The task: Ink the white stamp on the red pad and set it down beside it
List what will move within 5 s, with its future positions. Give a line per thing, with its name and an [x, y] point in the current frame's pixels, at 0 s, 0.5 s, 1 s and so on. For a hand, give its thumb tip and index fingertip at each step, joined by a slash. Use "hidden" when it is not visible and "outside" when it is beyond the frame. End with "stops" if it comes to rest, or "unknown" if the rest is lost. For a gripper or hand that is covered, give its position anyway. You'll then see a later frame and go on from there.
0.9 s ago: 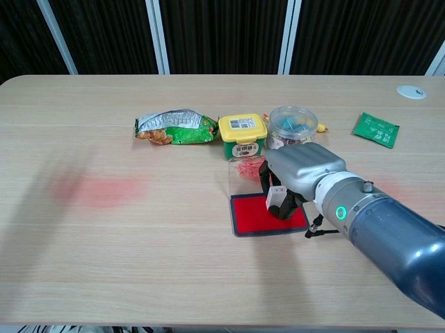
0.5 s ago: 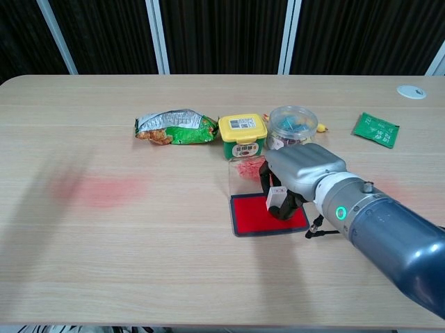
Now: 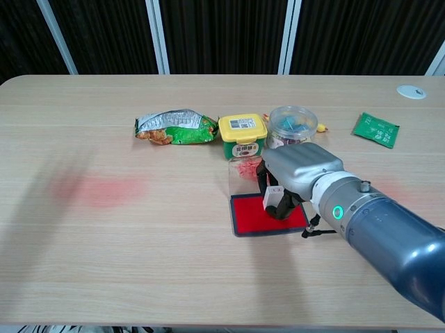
white stamp with red base: [273, 200] [268, 202] [266, 204] [266, 203] [266, 204] [267, 199] [310, 180] [333, 187] [335, 195] stops
five-fingered robot hand: [268, 209]/[265, 194] [264, 210]/[260, 194] [262, 212]/[258, 196] [262, 212]/[257, 195] [261, 212]/[257, 196] [263, 207]/[259, 192] [305, 187]/[301, 173] [328, 196]/[324, 181] [332, 201]/[329, 187] [332, 202]/[329, 189] [329, 198]/[327, 185]

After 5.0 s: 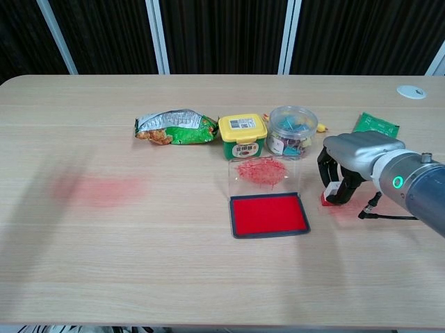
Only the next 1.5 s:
five-fingered robot hand: [329, 198]/[327, 185] [330, 197]/[327, 184] [332, 198]/[321, 178] [356, 189]/[332, 133]

